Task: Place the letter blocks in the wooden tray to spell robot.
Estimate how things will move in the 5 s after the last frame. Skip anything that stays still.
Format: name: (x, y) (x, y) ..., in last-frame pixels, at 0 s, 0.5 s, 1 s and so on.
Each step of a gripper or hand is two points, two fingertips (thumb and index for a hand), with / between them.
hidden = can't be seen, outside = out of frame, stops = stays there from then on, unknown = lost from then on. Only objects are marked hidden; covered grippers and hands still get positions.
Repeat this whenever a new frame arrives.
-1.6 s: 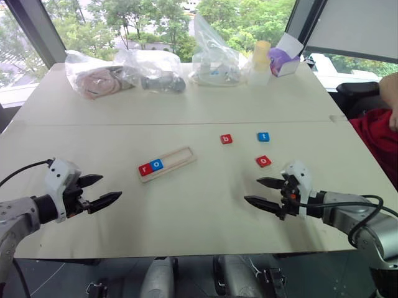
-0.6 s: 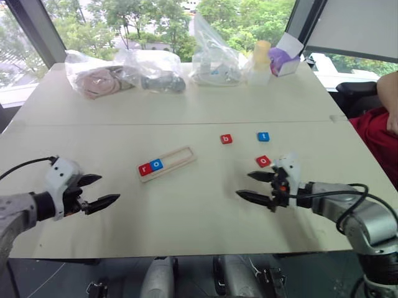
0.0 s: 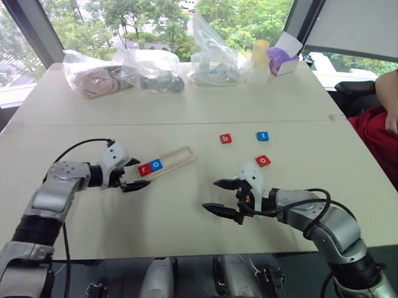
wooden tray: (167, 165) (177, 169) (188, 173) (193, 175) (188, 175) (188, 175) (191, 175) (190, 175) stops
red letter r block: (145, 169) (155, 171) (166, 172) (171, 174) (165, 174) (165, 174) (168, 173) hidden hidden (165, 174) (165, 174)
blue letter o block: (156, 165) (167, 168) (178, 171) (183, 173) (178, 173) stops
red letter b block: (226, 139) (226, 139) (226, 139) (225, 139) (219, 138) (218, 138) (239, 141) (263, 163) (269, 176) stops
blue letter t block: (263, 137) (263, 137) (263, 137) (263, 137) hidden (255, 135) hidden (255, 135) stops
left gripper: (141, 161)/(151, 182) (154, 163)/(160, 184) (167, 164)/(170, 185) (172, 163)/(172, 189) (153, 156)/(158, 181) (144, 137)/(159, 160) (160, 143)/(172, 168) (190, 155)/(197, 183) (197, 163)/(201, 193) (188, 168)/(191, 199) (175, 168)/(178, 197)
right gripper: (213, 183)/(201, 205) (230, 181)/(217, 200) (248, 179)/(233, 194) (254, 171)/(237, 183) (237, 141)/(217, 149) (223, 136)/(207, 143) (245, 140)/(233, 143) (269, 162)/(256, 164) (276, 170)/(261, 179) (277, 163)/(261, 182) (271, 167)/(264, 188)
human hand: (386, 128)/(392, 134) (386, 129)/(392, 135) (387, 129)/(392, 136) (386, 129)/(392, 135) (378, 123)/(390, 130) (377, 123)/(388, 130) (382, 126)/(392, 133) (380, 125)/(391, 132) stops

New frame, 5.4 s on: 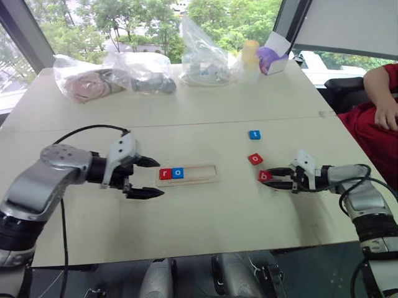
red letter b block: (265, 176) (213, 167) (191, 167) (190, 171) stops
red letter o block: (256, 160) hidden hidden hidden hidden (257, 160) (256, 160) (254, 160) (254, 159) (250, 166) (250, 166)
left gripper: (160, 165)/(165, 193) (139, 170)/(146, 198) (131, 173)/(140, 199) (131, 172)/(141, 198) (133, 170)/(143, 196) (136, 166)/(147, 192) (185, 145)/(195, 171) (187, 147)/(197, 171) (193, 152)/(200, 179) (197, 162)/(202, 191) (166, 161)/(171, 187)
right gripper: (265, 171)/(261, 182) (212, 161)/(209, 173) (190, 160)/(189, 173) (189, 163)/(188, 177) (192, 157)/(189, 174) (200, 140)/(195, 164) (262, 148)/(241, 155) (257, 154)/(246, 160) (262, 156)/(244, 157) (264, 159)/(240, 164) (265, 153)/(255, 175)

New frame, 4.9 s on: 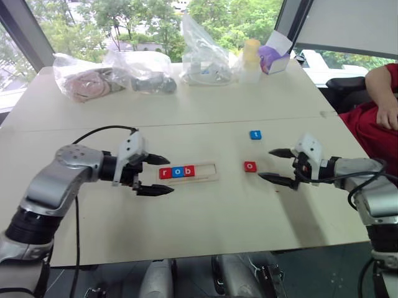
red letter o block: (250, 166) (250, 166) (245, 165) (209, 168) (200, 169) (200, 169) (200, 168) (199, 165) stops
left gripper: (170, 163)/(175, 189) (149, 155)/(156, 180) (145, 158)/(153, 183) (150, 162)/(157, 189) (151, 163)/(160, 189) (153, 162)/(161, 189) (154, 163)/(163, 190) (155, 163)/(164, 190) (161, 157)/(170, 184) (184, 134)/(194, 159) (190, 134)/(201, 157)
right gripper: (268, 152)/(257, 174) (251, 158)/(248, 180) (246, 159)/(242, 171) (209, 162)/(207, 175) (200, 163)/(198, 176) (199, 157)/(198, 180) (200, 151)/(199, 177) (202, 147)/(200, 171) (216, 142)/(212, 164) (266, 132)/(247, 137) (259, 133)/(245, 136)

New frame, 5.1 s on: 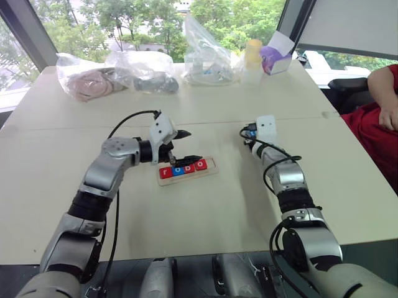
blue letter t block: (252, 133) (259, 159) (256, 168) (256, 168) (250, 166) (233, 162) (215, 161) (208, 163) stops
left gripper: (192, 134)/(203, 157) (196, 157)/(203, 186) (191, 160)/(197, 189) (170, 157)/(173, 185) (151, 161)/(157, 187) (135, 172)/(142, 198) (137, 167)/(148, 192) (137, 167)/(149, 191) (139, 167)/(151, 192) stops
right gripper: (258, 133)/(245, 135) (267, 159)/(251, 160) (267, 163)/(244, 168) (267, 156)/(256, 177) (252, 157)/(245, 175) (233, 156)/(231, 169) (213, 155)/(213, 168) (207, 156)/(207, 169) (205, 153)/(205, 171) (203, 150)/(204, 173) (216, 141)/(216, 165)

